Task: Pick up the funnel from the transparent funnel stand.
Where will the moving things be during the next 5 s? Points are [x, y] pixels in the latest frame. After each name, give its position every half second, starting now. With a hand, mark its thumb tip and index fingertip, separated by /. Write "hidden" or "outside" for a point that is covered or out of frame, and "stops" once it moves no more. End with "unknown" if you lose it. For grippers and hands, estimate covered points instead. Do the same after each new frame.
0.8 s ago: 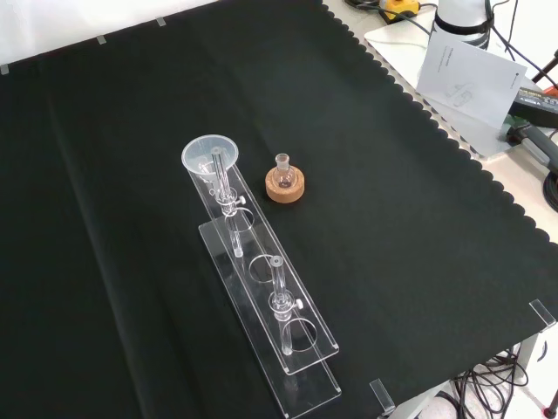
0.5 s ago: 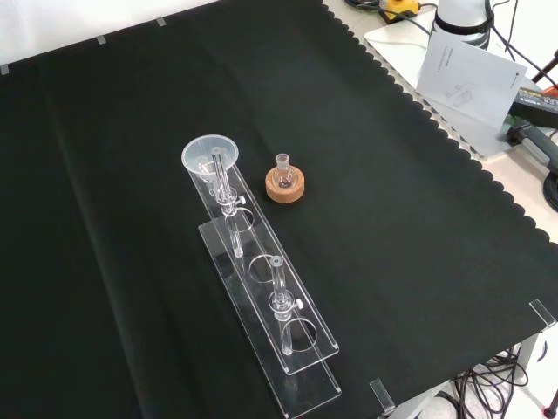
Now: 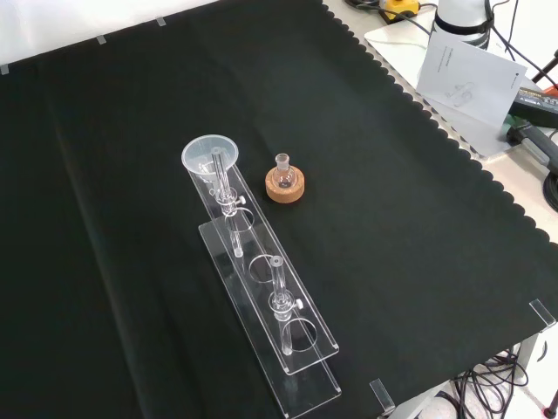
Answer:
white five-fingered robot hand: outside outside outside [235, 27]/[165, 11] [239, 81]/[160, 66] [248, 120]/[161, 109] [263, 137]/[170, 134] [261, 151]/[168, 153] [259, 163]/[168, 168] [258, 169]/[171, 174] [253, 169]/[173, 172]

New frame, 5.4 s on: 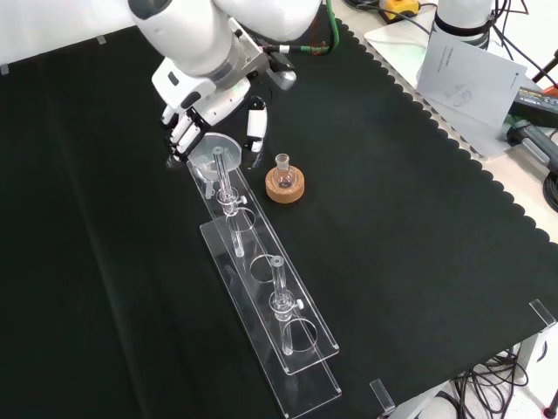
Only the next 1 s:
translucent plastic funnel: [214, 159] [211, 136] [214, 107]
white five-fingered robot hand: [249, 168]/[173, 168] [248, 147]/[170, 140] [251, 120]/[173, 107]

